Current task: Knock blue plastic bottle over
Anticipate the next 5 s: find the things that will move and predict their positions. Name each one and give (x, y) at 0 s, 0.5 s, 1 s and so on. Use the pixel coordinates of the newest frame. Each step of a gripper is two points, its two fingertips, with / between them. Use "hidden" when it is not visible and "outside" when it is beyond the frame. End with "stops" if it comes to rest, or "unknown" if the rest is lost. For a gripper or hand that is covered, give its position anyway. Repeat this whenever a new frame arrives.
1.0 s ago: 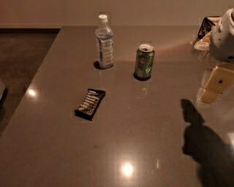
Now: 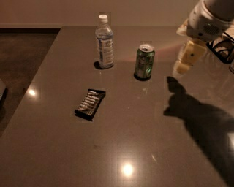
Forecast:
clear plastic water bottle: (105, 44) (105, 44) (105, 44) (105, 44) (105, 44) (105, 44) (105, 44) (105, 44) (105, 44) (104, 41) (108, 35)
robot gripper: (176, 76)/(177, 33) (158, 59)/(167, 24) (143, 49)/(161, 20) (129, 51)/(149, 24) (116, 52)/(137, 25) (103, 52)/(125, 26) (97, 51)/(118, 26) (93, 49)/(114, 25) (93, 48)/(109, 28) (95, 43)/(104, 30) (100, 38)/(106, 26)

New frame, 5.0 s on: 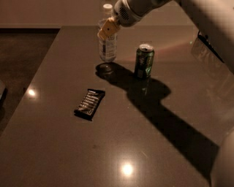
clear plastic water bottle: (108, 35) (118, 34) (131, 41) (145, 56) (158, 70) (164, 78) (163, 81) (160, 83) (158, 84) (157, 81) (157, 78)
robot gripper: (100, 38)/(106, 26) (110, 38)/(116, 26) (123, 45)/(129, 31) (139, 61)/(143, 46) (151, 77)/(154, 61) (156, 87)/(158, 70) (156, 90)/(158, 73) (155, 92)/(156, 75) (152, 93)/(153, 76) (154, 95)/(155, 72) (156, 98)/(156, 68)

